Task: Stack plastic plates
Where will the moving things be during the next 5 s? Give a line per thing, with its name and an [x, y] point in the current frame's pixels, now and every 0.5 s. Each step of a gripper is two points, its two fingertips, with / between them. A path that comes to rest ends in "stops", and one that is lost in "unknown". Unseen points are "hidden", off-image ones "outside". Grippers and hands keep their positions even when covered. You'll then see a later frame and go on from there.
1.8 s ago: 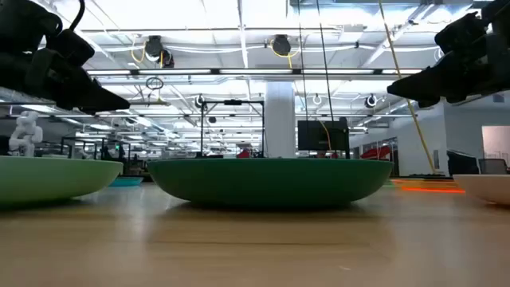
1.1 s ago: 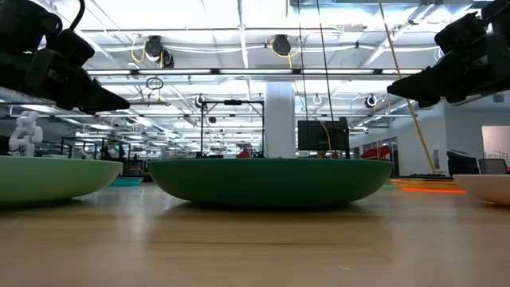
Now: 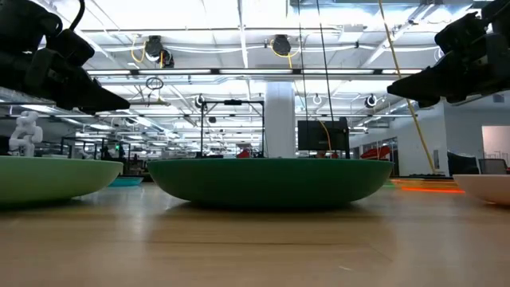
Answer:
robot's left gripper: [129, 108]/[126, 106] [129, 108]/[126, 106] [132, 107]/[130, 108] [137, 53]/[135, 46] [133, 28]/[129, 19] [131, 13]/[130, 6] [148, 14]/[148, 9] [144, 26]/[144, 22] [139, 44]/[139, 41] [138, 46]/[138, 42] [142, 38]/[142, 34]
robot's right gripper: [394, 89]/[390, 92] [394, 89]/[390, 92] [394, 89]/[390, 92] [379, 48]/[377, 56] [344, 44]/[346, 49] [311, 58]/[313, 62] [264, 62]/[267, 67] [202, 66]/[206, 71] [144, 110]/[150, 113] [136, 127]/[144, 132] [118, 95]/[126, 101]

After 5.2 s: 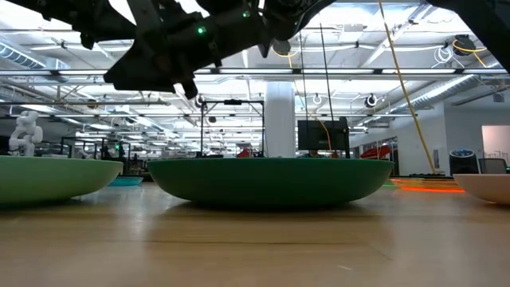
light green plate: [32, 180] [32, 180] [33, 179] [33, 177] [34, 178] [35, 180] [38, 181] [41, 181] [44, 182] [46, 181] [54, 155]
robot's right gripper: [110, 78]/[119, 85] [90, 101]/[100, 105] [112, 134]/[125, 138] [109, 164]/[128, 167] [108, 170]/[127, 174] [104, 166]/[124, 171] [99, 174]/[119, 179] [102, 174]/[116, 178] [110, 175]/[111, 175] [104, 169]/[105, 169] [101, 155]/[102, 155]

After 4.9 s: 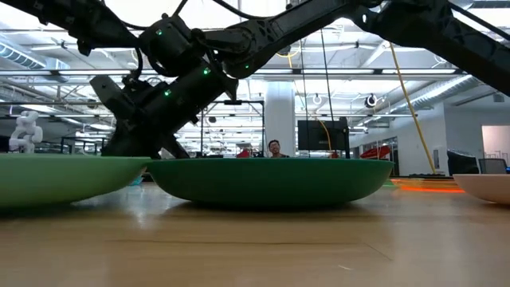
light green plate: [48, 180] [80, 56] [147, 36] [240, 94] [263, 131] [265, 148] [270, 169] [269, 163] stops
robot's left gripper: [139, 47]/[140, 43] [141, 38]/[141, 34] [141, 36]/[141, 31] [142, 37]/[142, 32] [161, 19]/[162, 15] [165, 19]/[166, 16] [164, 25]/[165, 22] [175, 36]/[176, 33] [192, 28]/[194, 26] [189, 35]/[192, 35] [186, 36]/[189, 36]
robot's right gripper: [102, 165]/[103, 165] [136, 102]/[137, 102] [191, 92]/[191, 92] [244, 97]/[244, 97] [279, 130]/[279, 131] [281, 134]/[282, 135] [281, 133]/[284, 139] [278, 130]/[283, 136] [318, 107]/[324, 113] [309, 151]/[315, 153] [322, 157]/[326, 158]

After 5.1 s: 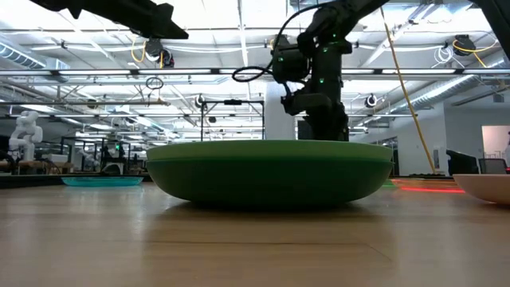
pale pink plate: [498, 188] [498, 188] [498, 188] [498, 188] [498, 188] [498, 188] [498, 188] [498, 188] [498, 188] [494, 185] [496, 158]
robot's right gripper: [326, 156]/[329, 157] [395, 107]/[402, 112] [474, 70]/[501, 84] outside outside outside outside outside outside outside outside

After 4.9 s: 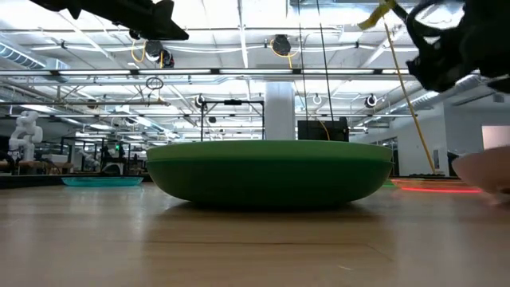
pale pink plate: [498, 169] [490, 114] [370, 92] [295, 104] [292, 143] hidden hidden hidden hidden hidden hidden
robot's left gripper: [185, 37]/[189, 37] [186, 37]/[189, 36] [186, 36]/[189, 36] [185, 38]/[189, 37] [185, 38]/[188, 37] [185, 40]/[188, 40] [195, 40]/[197, 38] [212, 78]/[215, 75] [216, 74]/[218, 70] stops
robot's right gripper: outside outside [402, 60]/[402, 60] [348, 104]/[348, 104] [357, 140]/[348, 139] [365, 121]/[343, 117] [318, 97]/[316, 94] [304, 94]/[305, 95] [326, 156]/[323, 153] [319, 183]/[317, 181] [315, 176]/[315, 176]

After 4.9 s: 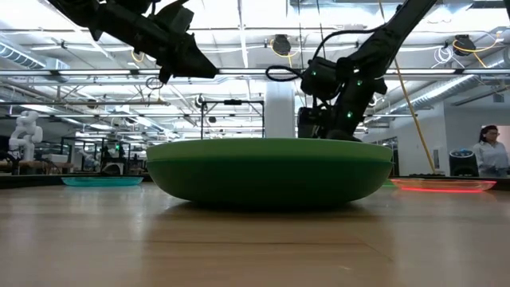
off-white plate: hidden [304, 147] [285, 106] [278, 118] [270, 131] hidden hidden hidden hidden hidden hidden
robot's right gripper: [314, 180]/[313, 180] [313, 136]/[313, 136] [320, 91]/[320, 91] [320, 98]/[314, 99] [323, 96]/[313, 103] [322, 95]/[312, 110] [340, 104]/[343, 117] [406, 162]/[415, 159] [403, 178]/[412, 173] [410, 190]/[417, 186] [408, 188]/[409, 187]

